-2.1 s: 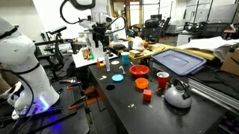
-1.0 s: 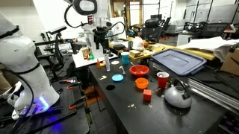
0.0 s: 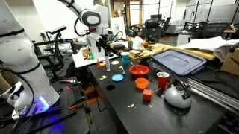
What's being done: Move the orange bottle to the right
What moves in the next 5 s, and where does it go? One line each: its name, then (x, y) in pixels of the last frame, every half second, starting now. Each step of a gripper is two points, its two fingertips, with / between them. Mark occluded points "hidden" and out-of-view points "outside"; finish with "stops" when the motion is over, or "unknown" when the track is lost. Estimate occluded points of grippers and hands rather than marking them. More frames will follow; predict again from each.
gripper: (107, 56)/(100, 52) (102, 53)/(95, 50) (97, 52)/(90, 50) (93, 54)/(87, 51) (93, 55)/(87, 53) (95, 57)/(90, 55) (101, 57)/(96, 56) (102, 58)/(97, 57) (101, 59)/(96, 58) (100, 60)/(96, 59) (98, 61)/(97, 60)

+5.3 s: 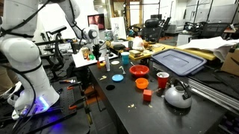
orange bottle: (99, 64) (98, 61) (97, 60) (101, 59) (106, 60) (112, 61) (118, 64) (126, 67) (134, 70) (143, 72) (147, 73)
gripper: (98, 60)/(97, 60) (98, 58)/(97, 57) (97, 56)/(96, 56) (100, 56)/(98, 55) (106, 55)/(105, 55) (111, 57)/(110, 57) (117, 59)/(116, 58) (125, 62)/(124, 61) (133, 64)/(133, 63) (141, 65)/(141, 64) (147, 67)/(147, 66)

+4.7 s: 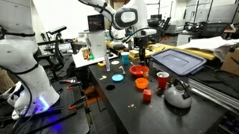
orange bottle: (145, 73) (148, 73) (149, 76) (150, 79) (151, 82) (152, 84) stops
gripper: (143, 66)/(144, 65) (147, 69)/(147, 67) (148, 71)/(149, 69) (150, 74)/(151, 72) (150, 78)/(151, 76) (151, 78)/(152, 77) (152, 79)/(153, 78) (151, 80)/(153, 78) (149, 76)/(152, 71) (142, 62)/(143, 56) (134, 52)/(133, 48)

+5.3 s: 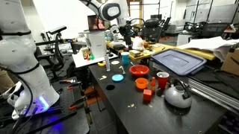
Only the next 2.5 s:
gripper: (130, 49)/(127, 45) (125, 44)/(120, 41) (119, 40)/(114, 38) (115, 35)/(110, 34) (114, 29)/(109, 29) (114, 23)/(109, 23)

